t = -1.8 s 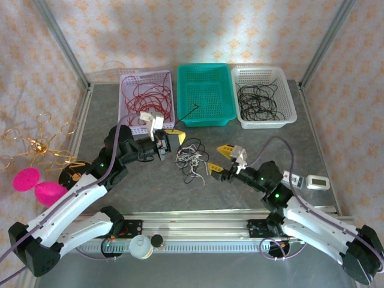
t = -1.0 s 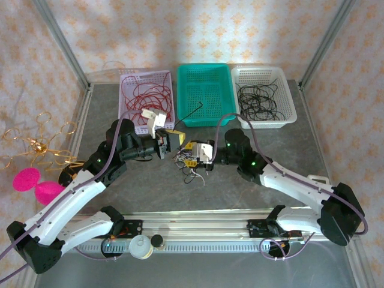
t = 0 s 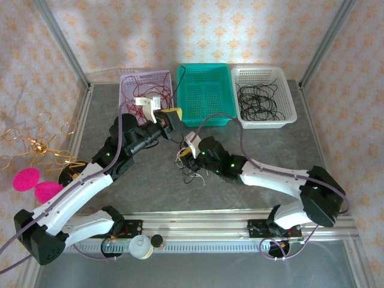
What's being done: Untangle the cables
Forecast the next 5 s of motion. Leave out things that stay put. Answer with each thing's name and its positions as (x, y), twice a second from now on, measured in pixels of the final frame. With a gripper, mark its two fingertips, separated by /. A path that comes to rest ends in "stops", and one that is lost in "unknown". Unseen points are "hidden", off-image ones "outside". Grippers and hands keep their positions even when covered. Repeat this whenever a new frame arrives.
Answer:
thin black cable: (174, 114) (175, 101) (172, 102) (168, 101) (163, 93) (162, 90) (171, 108) (170, 114) (192, 121) (244, 103) (253, 102)
robot's left gripper: (180, 109)/(180, 110) (178, 103)/(178, 103) (175, 104)/(175, 104) (171, 106)/(171, 106) (166, 100)/(166, 100) (165, 94)/(165, 94) (171, 114)/(171, 114) (171, 118)/(171, 118) (158, 121)/(169, 121) (156, 141)/(166, 142) (163, 152)/(171, 154)
robot's right gripper: (182, 155)/(185, 152) (191, 155)/(199, 150) (184, 132)/(195, 131) (187, 120)/(190, 121) (180, 135)/(181, 135) (190, 159)/(196, 154) (182, 138)/(193, 125) (169, 140)/(170, 139) (189, 125)/(190, 124) (256, 81)/(257, 81) (249, 95)/(255, 96)

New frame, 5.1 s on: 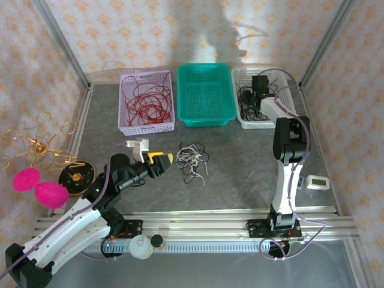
long black cable: (193, 160) (193, 160) (193, 160) (193, 160) (193, 160) (192, 159) (193, 158) (193, 155) (193, 152) (191, 148) (186, 140)
short looped black cable: (191, 167) (191, 167) (191, 167) (191, 167) (191, 167) (191, 166) (192, 166) (192, 165) (191, 165) (190, 164) (184, 159)
robot's left gripper: (163, 154)/(171, 155) (166, 163)/(174, 163) (168, 164)/(176, 164) (168, 163)/(176, 163) (168, 163)/(176, 163) (169, 164)/(177, 165) (169, 164)/(177, 164) (177, 150)/(185, 153) (186, 134)/(196, 142) (189, 133)/(189, 133) (184, 129)/(184, 129)
robot's right gripper: (245, 98)/(255, 100) (252, 99)/(263, 102) (214, 148)/(222, 149) (207, 152)/(212, 156) (206, 155)/(210, 159) (204, 156)/(206, 158) (209, 149)/(209, 149) (206, 134)/(207, 134) (200, 133)/(200, 133) (198, 136)/(198, 136) (191, 137)/(196, 133)

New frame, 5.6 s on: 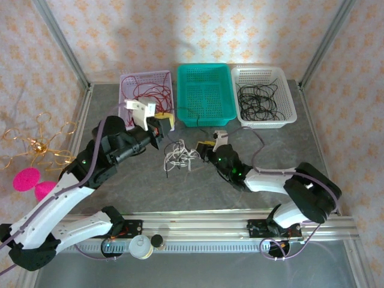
long black cable: (179, 131) (172, 124) (179, 135) (181, 135) (185, 124) (185, 112) (177, 96) (169, 81) (164, 69) (161, 72) (165, 93)
short looped black cable: (177, 154) (164, 158) (178, 160) (178, 171) (186, 169) (192, 168) (193, 168) (193, 167) stops
white cable: (179, 155) (166, 159) (180, 163) (179, 174) (185, 172) (189, 170) (190, 170) (191, 170) (191, 169) stops
white cable: (182, 158) (171, 165) (184, 168) (183, 177) (188, 174) (191, 173) (192, 172) stops
robot's left gripper: (172, 116)/(172, 116) (163, 102)/(163, 102) (174, 121)/(174, 121) (182, 125)/(182, 125) (177, 109)/(177, 109) (177, 88)/(177, 88) (151, 51)/(151, 51) (135, 20)/(135, 20) (141, 20)/(141, 20) (136, 18)/(136, 18) (149, 56)/(149, 56)
robot's right gripper: (199, 143)/(205, 142) (210, 153)/(216, 154) (191, 155)/(199, 147) (166, 150)/(171, 145) (182, 160)/(186, 159) (195, 153)/(200, 152) (194, 157)/(199, 156) (193, 156)/(199, 155) (191, 154)/(201, 152) (195, 144)/(208, 139) (190, 116)/(204, 104)

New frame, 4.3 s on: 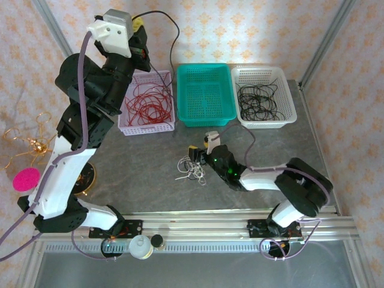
long black cable: (161, 63) (160, 86) (173, 104) (173, 109) (172, 119) (188, 73) (226, 66) (245, 69) (251, 78) (257, 94) (259, 96)
robot's left gripper: (137, 18)/(137, 18) (142, 41)/(142, 41) (155, 66)/(155, 66) (155, 70)/(155, 70) (151, 70)/(152, 71) (134, 83)/(157, 88) (146, 109)/(169, 111) (148, 127)/(169, 125) (152, 132)/(172, 130) (160, 133)/(179, 132) (160, 133)/(180, 132)
robot's right gripper: (191, 147)/(204, 143) (192, 138)/(206, 129) (178, 107)/(190, 92) (167, 142)/(174, 128) (162, 134)/(162, 133) (195, 74)/(195, 74) (250, 28)/(251, 28) (263, 46)/(264, 46) (274, 58)/(275, 59) (261, 88)/(262, 88) (256, 86)/(263, 90)

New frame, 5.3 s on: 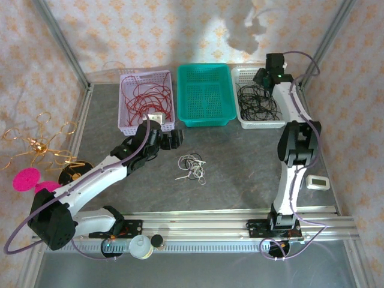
short looped black cable: (193, 164) (193, 164) (193, 164) (191, 164) (188, 164) (184, 164) (182, 163) (183, 159) stops
white cable: (191, 166) (191, 166) (191, 166) (190, 165) (187, 164) (185, 162) (183, 159) (184, 153) (186, 153) (187, 156) (187, 159)
white cable: (194, 171) (194, 171) (194, 171) (193, 170) (190, 169) (187, 167) (185, 165) stops
robot's left gripper: (159, 132)/(179, 132) (156, 129)/(176, 129) (164, 148)/(177, 150) (171, 163)/(181, 164) (181, 165)/(181, 165) (182, 153)/(182, 153) (181, 144)/(181, 144) (181, 134)/(181, 134) (184, 140)/(184, 140) (186, 149)/(186, 149) (187, 150)/(187, 150)
robot's right gripper: (259, 78)/(270, 84) (253, 78)/(263, 82) (196, 150)/(203, 147) (193, 151)/(199, 147) (193, 151)/(199, 146) (188, 150)/(194, 143) (187, 154)/(192, 149) (198, 159)/(203, 155) (203, 152)/(207, 145) (195, 141)/(198, 135) (179, 145)/(182, 138)

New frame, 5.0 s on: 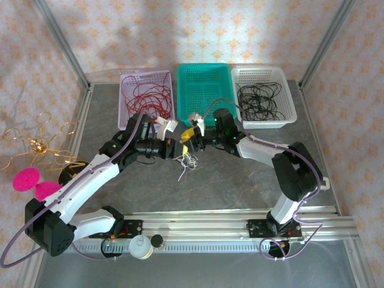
white cable: (187, 159) (189, 149) (191, 139) (194, 112) (187, 80) (187, 80) (191, 88) (192, 91) (191, 89) (192, 92) (193, 93)
robot's left gripper: (187, 150)/(187, 150) (188, 137)/(188, 137) (187, 115)/(187, 115) (184, 88)/(184, 88) (173, 57)/(173, 57) (180, 52)/(180, 52) (184, 59)/(184, 59) (186, 65)/(186, 65) (185, 68)/(185, 68) (184, 66)/(184, 66) (181, 59)/(181, 59)
robot's right gripper: (179, 145)/(182, 138) (178, 148)/(182, 143) (189, 156)/(195, 153) (193, 154)/(199, 151) (194, 155)/(199, 152) (195, 147)/(203, 143) (196, 132)/(203, 126) (195, 116)/(201, 113) (192, 121)/(197, 122) (187, 130)/(190, 131) (188, 137)/(190, 137)

